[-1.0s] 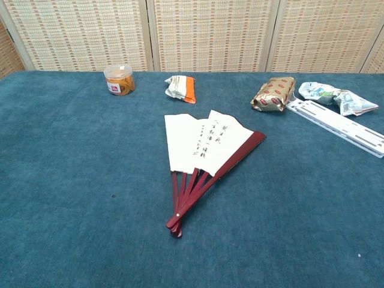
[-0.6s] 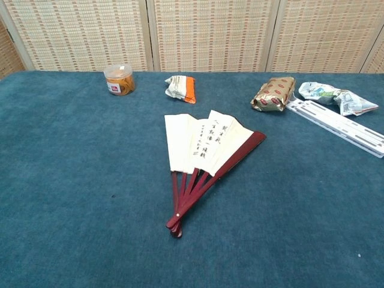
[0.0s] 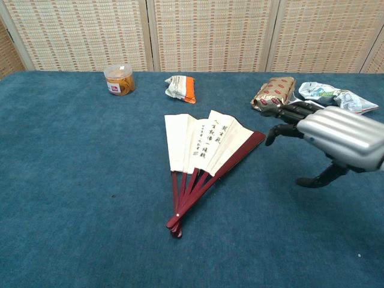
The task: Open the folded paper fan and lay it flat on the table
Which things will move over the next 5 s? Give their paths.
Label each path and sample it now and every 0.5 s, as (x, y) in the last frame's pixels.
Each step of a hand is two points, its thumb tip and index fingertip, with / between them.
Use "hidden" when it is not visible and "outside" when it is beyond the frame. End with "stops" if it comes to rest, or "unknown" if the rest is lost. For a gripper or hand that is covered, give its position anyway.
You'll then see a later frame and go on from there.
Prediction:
paper folding fan with red ribs: (203, 154) (203, 154) (203, 154) (197, 147) (179, 109) (162, 63) (145, 52) (121, 59) (105, 66) (99, 72) (105, 77)
left robot hand: outside outside outside outside outside outside (24, 113)/(48, 71) (54, 97)/(70, 71) (63, 87)/(74, 75) (57, 80)/(63, 77) (48, 71)/(51, 69)
right robot hand: (296, 182)/(268, 145) (243, 175)/(226, 153) (227, 175)/(217, 160) (215, 155)/(212, 149) (198, 100)/(196, 91) (175, 40)/(174, 26) (153, 26)/(153, 12) (126, 32)/(127, 18) (109, 39)/(111, 24) (104, 43)/(107, 28) (115, 30)/(117, 17)

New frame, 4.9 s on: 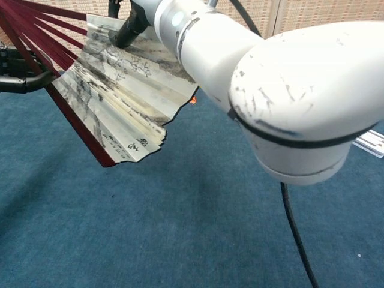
paper folding fan with red ribs: (103, 79) (110, 69) (99, 63) (94, 60) (99, 67) (101, 74) (111, 125) (153, 154) (192, 176) (215, 190) (215, 190)
left robot hand: (52, 75)/(56, 74) (34, 56)/(33, 49) (14, 40)/(13, 32) (10, 46)/(10, 36) (15, 68)/(9, 44) (10, 91)/(17, 43) (4, 109)/(18, 64) (0, 114)/(7, 76) outside outside outside
right robot hand: (110, 34)/(113, 20) (132, 13)/(133, 3) (140, 9)/(140, 0) (140, 18)/(141, 4) (139, 24)/(139, 9) (147, 34)/(145, 20) (178, 73)/(176, 66) (238, 133)/(233, 126) (310, 191)/(268, 151) (353, 225)/(289, 166) outside

